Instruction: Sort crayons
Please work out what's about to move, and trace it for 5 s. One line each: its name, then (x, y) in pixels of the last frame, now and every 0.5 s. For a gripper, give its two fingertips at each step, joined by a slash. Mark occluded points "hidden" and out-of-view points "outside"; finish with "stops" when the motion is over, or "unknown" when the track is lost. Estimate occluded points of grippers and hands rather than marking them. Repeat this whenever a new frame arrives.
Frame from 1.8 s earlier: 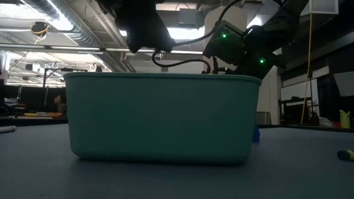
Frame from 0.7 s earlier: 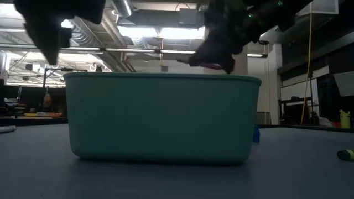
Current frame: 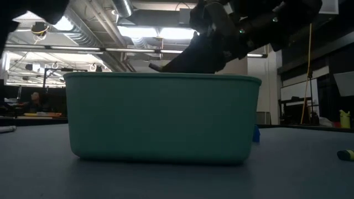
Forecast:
black crayon: hidden hidden hidden hidden hidden hidden hidden hidden (38, 132) (50, 133) (50, 133)
robot's left gripper: outside outside outside outside outside outside outside outside outside outside (49, 87)/(50, 87)
robot's right gripper: (164, 66)/(164, 67) (162, 63)/(163, 64) (161, 60)/(163, 66) (181, 45)/(181, 51) (215, 22)/(212, 29) (227, 17)/(224, 24) (231, 24)/(227, 30) (232, 26)/(229, 32) (236, 31)/(233, 37) (242, 38)/(238, 43) (244, 44)/(240, 48)

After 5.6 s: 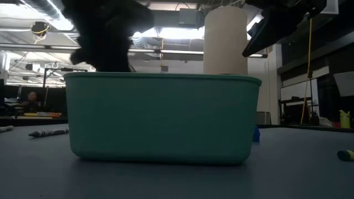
robot's left gripper: (127, 88)/(128, 88) (151, 89)/(151, 89) (151, 93)/(152, 93) (149, 92)/(151, 92) (112, 79)/(116, 77) (81, 87)/(89, 86) (71, 104)/(79, 105) (68, 108)/(76, 110) (55, 131)/(64, 133) (51, 135)/(60, 137) (54, 136)/(57, 137)
robot's right gripper: (248, 48)/(244, 52) (245, 51)/(242, 53) (251, 51)/(246, 56) (254, 57)/(249, 62) stops

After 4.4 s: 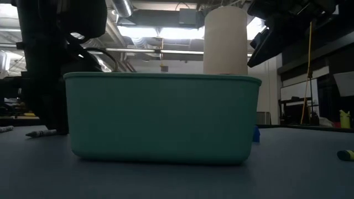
black crayon: (47, 133) (48, 133) hidden hidden (164, 77) hidden hidden hidden hidden hidden hidden
robot's left gripper: (51, 135)/(60, 137) (53, 136)/(58, 137) (55, 131)/(56, 131) (108, 93)/(109, 93) (170, 81)/(170, 81) (166, 100)/(166, 100) (165, 99)/(167, 101) (164, 99)/(167, 101) (164, 99)/(167, 101) (164, 99)/(167, 101) (172, 91)/(174, 92)
robot's right gripper: (254, 57)/(249, 62) (254, 57)/(249, 62) (254, 57)/(249, 62) (254, 57)/(249, 62) (257, 55)/(252, 61) (258, 53)/(254, 60) (307, 67)/(294, 75) outside outside outside outside

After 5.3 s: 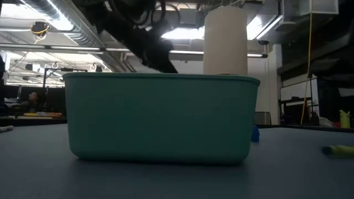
gray crayon: (4, 129) (4, 129) (4, 129) (4, 129) (4, 129) (4, 129) (4, 129) (26, 132) (54, 135) (77, 138) (86, 139)
yellow-green crayon: (340, 151) (281, 119) (223, 87) (174, 67) hidden hidden hidden hidden hidden hidden hidden
green crayon: hidden hidden hidden hidden hidden hidden hidden hidden (8, 125) (31, 100) (89, 57)
robot's left gripper: (176, 74)/(178, 74) (169, 43)/(170, 41) (103, 67)/(104, 64) (22, 78)/(24, 75) outside outside outside outside outside (1, 109)/(1, 109) (89, 55)/(89, 55)
robot's right gripper: outside (315, 104)/(313, 103) (230, 66)/(229, 65) (185, 65)/(185, 65) (162, 80)/(162, 80) (162, 90)/(162, 89) (162, 90)/(161, 89) (177, 76)/(176, 75) (218, 31)/(215, 34) (266, 21)/(262, 25) (282, 31)/(277, 35)

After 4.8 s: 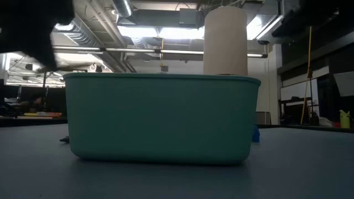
green crayon: (60, 68) (133, 40) (155, 58) (164, 80) hidden hidden hidden hidden hidden hidden hidden
robot's left gripper: (53, 73)/(53, 73) (128, 44)/(128, 44) (154, 58)/(154, 58) (157, 88)/(158, 88) (156, 91)/(156, 91) (153, 91)/(156, 90) (94, 73)/(99, 63) (79, 119)/(84, 114) (81, 141)/(87, 138) (78, 142)/(85, 139) (75, 143)/(79, 142)
robot's right gripper: (278, 26)/(273, 31) (286, 37)/(280, 42) (282, 57)/(277, 61) (285, 56)/(280, 60) (289, 46)/(283, 51) stops

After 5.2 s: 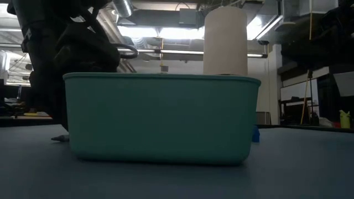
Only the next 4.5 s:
gray crayon: (80, 138) (75, 129) (81, 97) (112, 70) (155, 70) hidden hidden hidden hidden hidden
robot's left gripper: (76, 143)/(78, 142) (68, 138)/(68, 138) (70, 104)/(70, 103) (121, 70)/(121, 70) (161, 69)/(162, 69) (159, 90)/(159, 90) (158, 97)/(159, 98) (158, 97)/(159, 98) (150, 82)/(152, 81) (113, 83)/(117, 80)

